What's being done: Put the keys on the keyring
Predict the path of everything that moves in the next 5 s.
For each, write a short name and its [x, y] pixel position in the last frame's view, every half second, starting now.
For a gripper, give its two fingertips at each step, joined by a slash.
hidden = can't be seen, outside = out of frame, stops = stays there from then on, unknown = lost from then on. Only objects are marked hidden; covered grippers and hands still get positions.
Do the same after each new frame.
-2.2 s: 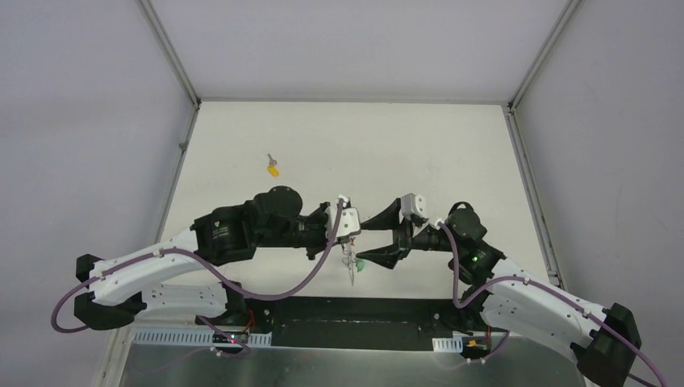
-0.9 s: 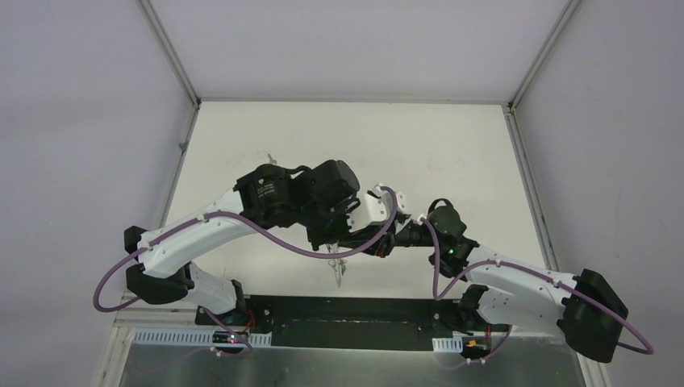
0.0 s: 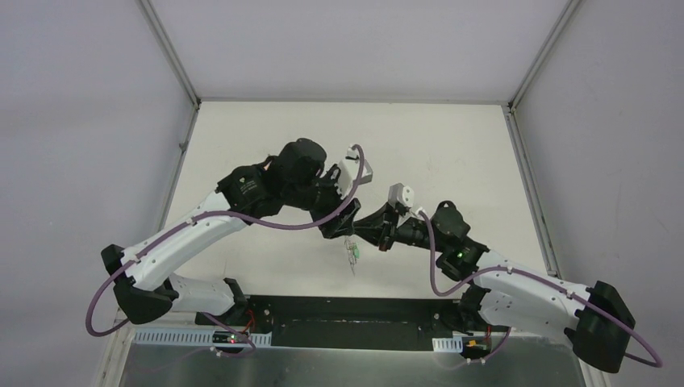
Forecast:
large metal keyring plate: [351, 253] [342, 202] [339, 218] [354, 211] [348, 215] [345, 213] [345, 209] [346, 212] [345, 220] [337, 220] [338, 222]
key with green tag: [355, 252] [341, 211] hidden [361, 217] [352, 219] [344, 221] [336, 216] [337, 216] [345, 225] [339, 227] [337, 226]
key with red tag: hidden hidden [345, 216] [346, 194] [351, 200] [359, 203] [365, 206] [360, 207] [349, 207] [349, 207] [354, 214]
key with black tag: hidden [349, 188] [344, 193] [341, 192] [344, 185] [343, 190] [343, 192] [343, 195] [341, 200] [343, 201] hidden
robot's left gripper: [347, 209]/[355, 227] [332, 170]/[345, 187] [333, 181]/[336, 194] [340, 191]/[341, 200] [339, 188]/[341, 199] [335, 185]/[338, 197] [343, 189]/[344, 196] [344, 187]/[345, 190] [341, 189]/[342, 193] stops
robot's right gripper: [345, 226]/[345, 226] [353, 189]/[353, 189] [351, 189]/[351, 189] [347, 190]/[347, 190] [347, 190]/[347, 190] [347, 191]/[347, 191] [346, 191]/[346, 191] [346, 192]/[346, 192] stops

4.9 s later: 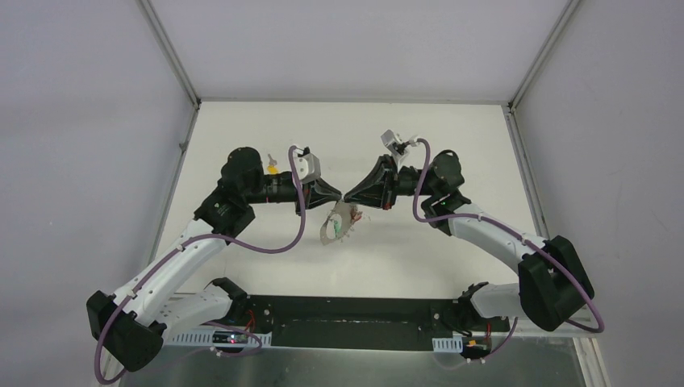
large metal keyring plate: [339, 222] [336, 218] [328, 219] [321, 220] [316, 221] [320, 223] [321, 225] [322, 227] stops
key with red tag: [357, 216] [335, 202] [329, 204] [322, 206] [317, 207] hidden hidden [323, 214] stops
key with black tag: hidden [328, 201] [321, 202] [315, 203] [310, 204] [313, 203] [316, 204] stops
robot's left gripper: [343, 194]/[343, 194] [334, 188]/[334, 188] [326, 184]/[326, 184] [320, 191]/[320, 191] [319, 192]/[319, 192] [314, 180]/[321, 199] [315, 188]/[319, 202] [317, 198]/[317, 198] [316, 203]/[316, 203] [319, 207]/[319, 207] [318, 204]/[320, 215]
robot's right gripper: [344, 197]/[344, 196] [339, 189]/[339, 175] [327, 200]/[328, 186] [319, 196]/[319, 191] [314, 197]/[314, 197] [315, 197]/[315, 197] [320, 201]/[320, 201] stops

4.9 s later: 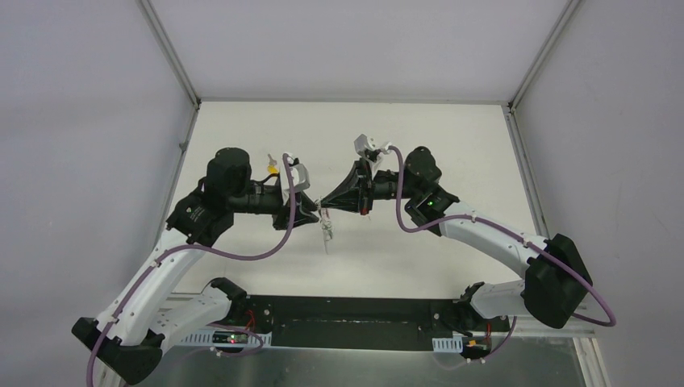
large metal keyring plate: [326, 228] [327, 228] [331, 227] [316, 225] [314, 222] [312, 224] [311, 225] [301, 229] [304, 228] [314, 232] [316, 230]
key with green tag: [330, 233] [332, 232] [336, 230] [324, 227] [320, 225] [318, 229] [316, 232] [308, 235] [309, 233] [317, 235] [315, 234]
key with red tag: [326, 215] [328, 213] [329, 213] hidden hidden hidden [307, 215] [301, 216] [310, 215] [322, 218] [327, 217]
robot's left gripper: [320, 207]/[321, 213] [315, 197]/[319, 206] [323, 199]/[323, 199] [318, 197]/[318, 197] [312, 190]/[312, 190] [308, 200]/[308, 200] [305, 199]/[305, 199] [305, 201]/[305, 201] [309, 183]/[314, 202] [299, 190]/[310, 208] [309, 200]/[314, 211]
robot's right gripper: [321, 202]/[321, 202] [320, 201]/[320, 201] [320, 200]/[320, 200] [322, 203]/[322, 184] [319, 199]/[320, 187] [309, 200]/[309, 193] [307, 208]/[305, 196] [301, 206]/[301, 200] [300, 203]/[300, 203] [308, 202]/[308, 202] [312, 201]/[312, 201]

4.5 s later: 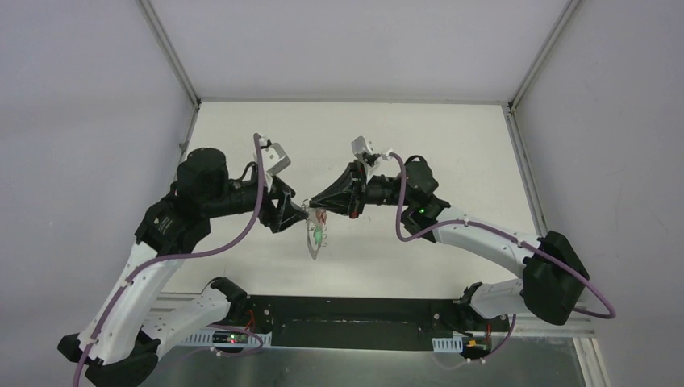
large metal keyring plate: [315, 232] [316, 230] [317, 225] [318, 221] [319, 222] [320, 222] [318, 226] [313, 227] [316, 228] [329, 230] [338, 241]
key with green tag: [317, 235] [315, 234] [318, 233] [323, 231] [325, 229] [327, 227] [325, 229] [316, 232] [313, 235] [323, 231] [331, 240]
key with red tag: [323, 218] [327, 217] [327, 215] [325, 214] hidden hidden [326, 212] [328, 218] [330, 214] [341, 216] hidden
robot's left gripper: [299, 192]/[310, 209] [309, 201]/[314, 210] [304, 190]/[309, 201] [307, 199]/[308, 204] [312, 205]/[312, 205] [311, 207]/[311, 208] [310, 200]/[312, 207] [314, 202]/[314, 202] [316, 207]/[316, 207] [319, 201]/[321, 209] [286, 189]/[306, 216]
robot's right gripper: [309, 202]/[309, 202] [312, 201]/[312, 201] [313, 198]/[313, 198] [314, 198]/[314, 198] [314, 198]/[314, 198] [314, 198]/[314, 198] [314, 198]/[314, 198] [314, 198]/[314, 198] [314, 200]/[314, 199] [315, 197]/[315, 197] [342, 204]/[342, 204]

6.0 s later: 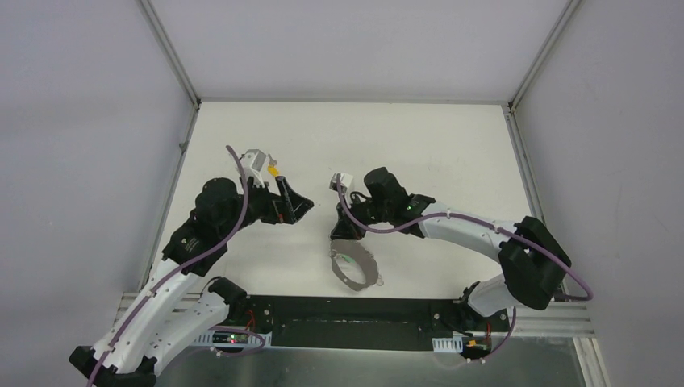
key with green tag: [346, 260] [338, 251] [338, 250] [337, 251] [337, 252] hidden hidden [335, 250] stops
robot's left gripper: [289, 197]/[312, 200] [290, 222]/[313, 217] [310, 242]/[329, 236] [329, 252]/[346, 248] [333, 254]/[348, 249] [342, 260]/[352, 258] [365, 273]/[372, 273] [373, 275]/[377, 275] [375, 277]/[378, 277] [374, 264]/[380, 264] [352, 234]/[358, 233]
robot's right gripper: [330, 236]/[331, 235] [332, 219]/[349, 204] [375, 218]/[400, 216] [376, 246]/[396, 246] [377, 257]/[387, 262] [375, 259]/[380, 262] [376, 257]/[381, 260] [378, 258]/[383, 261] [380, 258]/[385, 261] [385, 267]/[391, 273] [378, 265]/[382, 271]

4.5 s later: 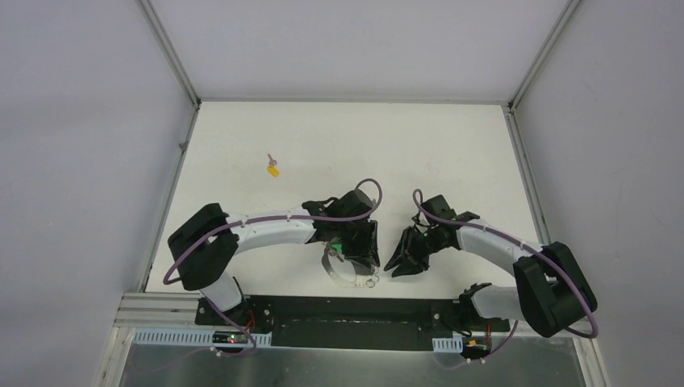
large metal keyring plate: [348, 262] [348, 262] [348, 262] [348, 262] [348, 262] [349, 262] [352, 260] [351, 254] [375, 204] [377, 203] [367, 198]
key with green tag: [337, 250] [338, 250] [339, 250] [339, 250] [339, 250] [339, 250] [340, 251] [336, 255] hidden [389, 227] hidden
key with red tag: hidden [366, 244] [366, 244] [366, 244] [366, 244] [366, 244] [365, 241] hidden [400, 220] hidden [356, 211]
robot's left gripper: [374, 263]/[380, 262] [352, 233]/[358, 232] [348, 229]/[355, 228] [346, 243]/[353, 243] [342, 239]/[348, 239] [339, 242]/[344, 242] [337, 244]/[343, 243] [331, 242]/[338, 242] [335, 206]/[342, 210] [348, 188]/[353, 193] [357, 188]/[358, 193]
robot's right gripper: [385, 268]/[391, 274] [378, 265]/[382, 270] [387, 268]/[394, 274] [384, 277]/[393, 283] [385, 277]/[391, 284] [376, 275]/[380, 280] [383, 275]/[383, 276] [375, 242]/[375, 242] [376, 186]/[376, 185] [371, 185]/[371, 184] [366, 182]/[366, 182]

